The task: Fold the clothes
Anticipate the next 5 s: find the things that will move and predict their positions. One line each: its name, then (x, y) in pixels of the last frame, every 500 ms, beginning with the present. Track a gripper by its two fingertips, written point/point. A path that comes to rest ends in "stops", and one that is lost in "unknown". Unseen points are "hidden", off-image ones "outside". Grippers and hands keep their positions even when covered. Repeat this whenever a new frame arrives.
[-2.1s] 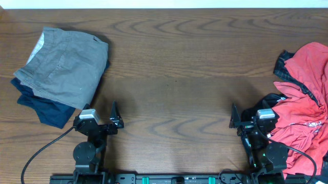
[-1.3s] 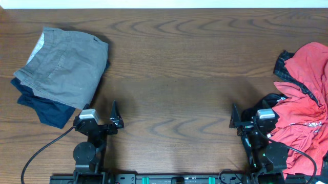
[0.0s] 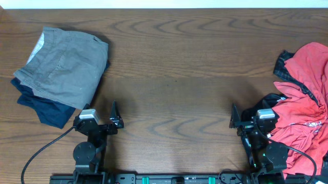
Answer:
red soccer t-shirt: (305, 108) (305, 108) (305, 108) (305, 108) (305, 108) (305, 105) (280, 93) (240, 86) (238, 90) (232, 90) (231, 90)
black patterned jersey: (284, 122) (284, 122) (284, 122) (284, 122) (284, 122) (284, 122) (279, 118) (274, 112) stops
robot's left gripper: (89, 105)/(115, 102) (89, 105)/(115, 102) (94, 108)/(119, 107) (95, 112)/(121, 110) (102, 114)/(126, 111) (102, 113)/(126, 110) (103, 113)/(127, 110) (103, 113)/(127, 110) (103, 110)/(127, 106) (126, 101)/(146, 95) (143, 92)/(161, 88)
robot's right gripper: (233, 104)/(261, 101) (233, 104)/(261, 101) (233, 105)/(260, 103) (248, 106)/(275, 114) (257, 114)/(275, 123) (272, 118)/(272, 118) (262, 72)/(262, 72) (203, 64)/(203, 64) (170, 63)/(187, 50) (242, 78)/(268, 85) (264, 91)/(291, 104)

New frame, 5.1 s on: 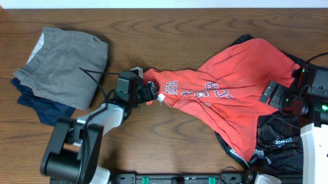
red soccer t-shirt: (231, 90) (215, 81) (187, 66) (187, 66) (187, 67) (185, 69) (180, 71) (180, 71) (182, 75) stops
black patterned jersey: (274, 110) (269, 109) (260, 107) (260, 107) (260, 107) (260, 107) (260, 107) (266, 103) (280, 102) stops
robot's left gripper: (146, 89)/(158, 86) (133, 25)/(134, 25) (125, 89)/(145, 78) (139, 105)/(159, 96) (156, 94)/(164, 91) (142, 102)/(142, 102) (119, 102)/(119, 101) stops
robot's right gripper: (264, 91)/(291, 104) (264, 92)/(291, 104) (264, 93)/(291, 105) (264, 94)/(291, 106) (264, 94)/(291, 106) (261, 100)/(277, 106) (244, 112)/(244, 112) (260, 102)/(262, 103) outside (304, 75)/(306, 76) (267, 85)/(268, 86)

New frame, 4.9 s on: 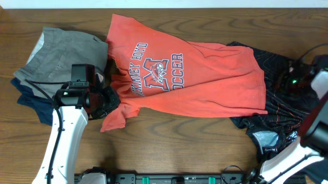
red soccer t-shirt: (182, 76) (182, 76) (182, 76) (182, 76) (182, 76) (182, 76) (182, 77) (183, 80) (187, 89) stops
black patterned jersey: (283, 102) (287, 105) (297, 114) (299, 123) stops
robot's left gripper: (118, 103)/(118, 103) (118, 103)/(118, 102) (118, 103)/(118, 102) (118, 102)/(118, 101) (117, 103)/(118, 102) (117, 103)/(118, 102) (118, 103)/(118, 103) (119, 115)/(119, 114) (116, 120)/(117, 119) (117, 105)/(117, 104) (121, 92)/(121, 91)
robot's right gripper: (270, 87)/(272, 88) (281, 85)/(282, 86) outside (312, 81)/(317, 87) (265, 91)/(270, 96) (255, 109)/(264, 118) (256, 114)/(256, 114) (271, 109)/(271, 109) (306, 113)/(306, 113) (307, 109)/(307, 109) (288, 91)/(288, 91)

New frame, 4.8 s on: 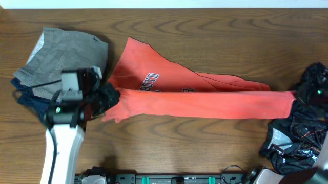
robot's left gripper: (118, 93)/(119, 92) (124, 95)/(125, 95) (120, 92)/(130, 85) (120, 100)/(131, 92) stops
robot's right gripper: (296, 95)/(296, 95) (273, 93)/(273, 93) (272, 88)/(275, 91) (272, 95)/(278, 100) (268, 95)/(278, 103) (271, 95)/(271, 95) (274, 110)/(276, 111) (274, 100)/(280, 105) (267, 100)/(274, 108) (266, 103)/(273, 111) (263, 98)/(270, 106)

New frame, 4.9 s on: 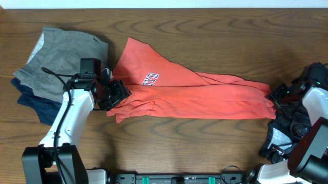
red soccer t-shirt: (184, 90) (184, 90) (184, 90) (184, 90) (186, 91) (186, 91) (186, 91) (186, 91) (187, 91) (194, 88) (205, 76)
robot's left gripper: (120, 101)/(131, 93) (120, 101)/(131, 93) (120, 101)/(131, 93) (120, 101)/(131, 93) (120, 103)/(131, 94) (115, 105)/(128, 96) (110, 97)/(124, 90) (119, 98)/(134, 95) (129, 102)/(129, 102) (125, 64)/(126, 64) (99, 56)/(99, 56)
robot's right gripper: (266, 97)/(273, 105) (263, 102)/(269, 110) (268, 105)/(269, 107) (281, 91)/(281, 91) (285, 99)/(285, 99) (287, 100)/(287, 100) (287, 101)/(287, 101) (287, 101)/(287, 101) (287, 101)/(287, 101) (303, 88)/(303, 88) outside

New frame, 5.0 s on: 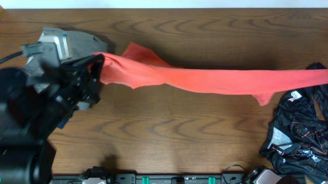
red soccer t-shirt: (205, 76) (209, 75) (202, 44) (200, 23) (205, 47) (206, 69) (206, 73) (206, 68) stops
robot's left gripper: (99, 56)/(99, 56) (110, 36)/(111, 36) outside outside (122, 59)/(123, 58) (125, 106)/(125, 106) (121, 109)/(121, 109) (124, 81)/(124, 81) (127, 75)/(127, 74) (120, 75)/(134, 69) (124, 92)/(138, 85)
robot's right gripper: outside outside outside outside (324, 57)/(324, 57) (302, 104)/(302, 104) (311, 108)/(311, 108) (302, 87)/(302, 87) (298, 66)/(299, 66) (290, 75)/(290, 76) (282, 87)/(287, 90)

